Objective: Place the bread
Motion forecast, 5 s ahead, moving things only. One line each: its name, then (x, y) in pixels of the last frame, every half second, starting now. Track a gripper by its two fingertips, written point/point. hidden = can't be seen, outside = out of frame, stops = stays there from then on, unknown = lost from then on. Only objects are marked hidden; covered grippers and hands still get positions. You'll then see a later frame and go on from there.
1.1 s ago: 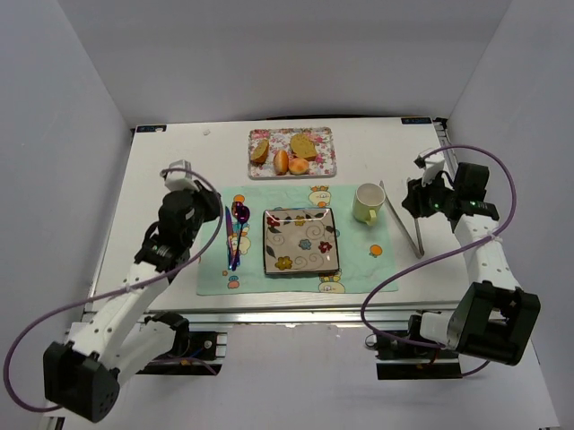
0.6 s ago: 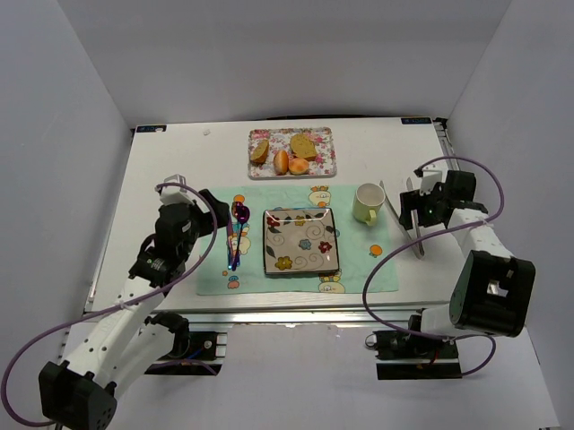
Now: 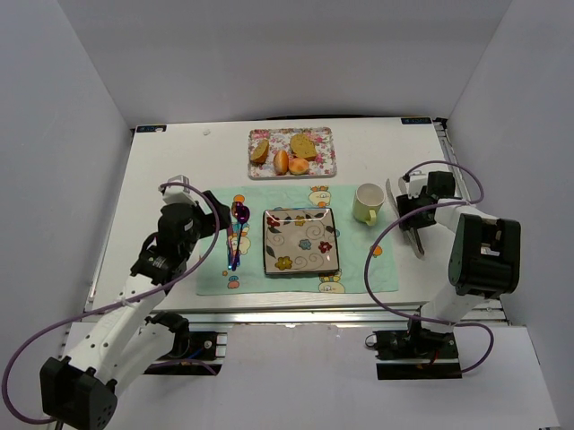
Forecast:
metal tongs: (406, 219) (411, 169) (355, 143) (332, 153) (314, 164) (305, 163) (300, 167) (299, 169) (299, 174) (300, 175) (303, 180)
robot's left gripper: (201, 215)/(227, 207) (199, 214)/(226, 205) (197, 213)/(223, 204) (196, 213)/(222, 204) (196, 213)/(222, 203) (196, 213)/(222, 203) (195, 213)/(221, 203) (194, 212)/(220, 202) stops
robot's right gripper: (402, 226)/(415, 223) (409, 183)/(414, 181) (352, 148)/(359, 142) (323, 172)/(329, 166) (309, 169)/(317, 166) (300, 170)/(310, 168) (298, 172)/(308, 170) (291, 176)/(303, 173) (296, 180)/(308, 177) (299, 180)/(303, 179) (304, 175)/(307, 174)

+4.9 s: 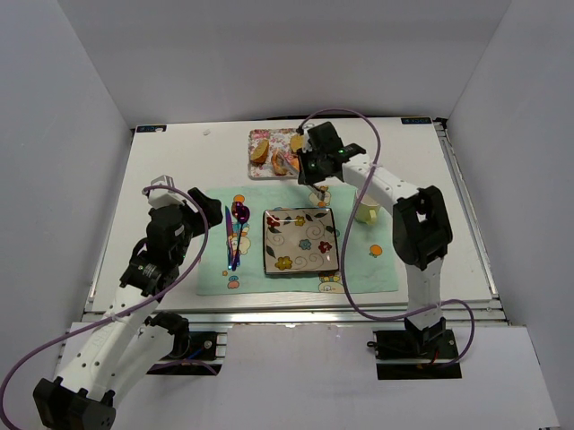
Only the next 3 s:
metal tongs: (300, 176) (316, 199) (344, 247) (344, 247) (357, 221) (412, 188) (411, 213)
oblong bread roll: (279, 163) (272, 186) (300, 243) stops
robot's right gripper: (301, 181)/(303, 180) (323, 222)/(324, 220) (347, 255)/(350, 246) (344, 255)/(348, 243) (368, 195)/(369, 194) (409, 214)/(411, 214) (404, 216)/(425, 216)

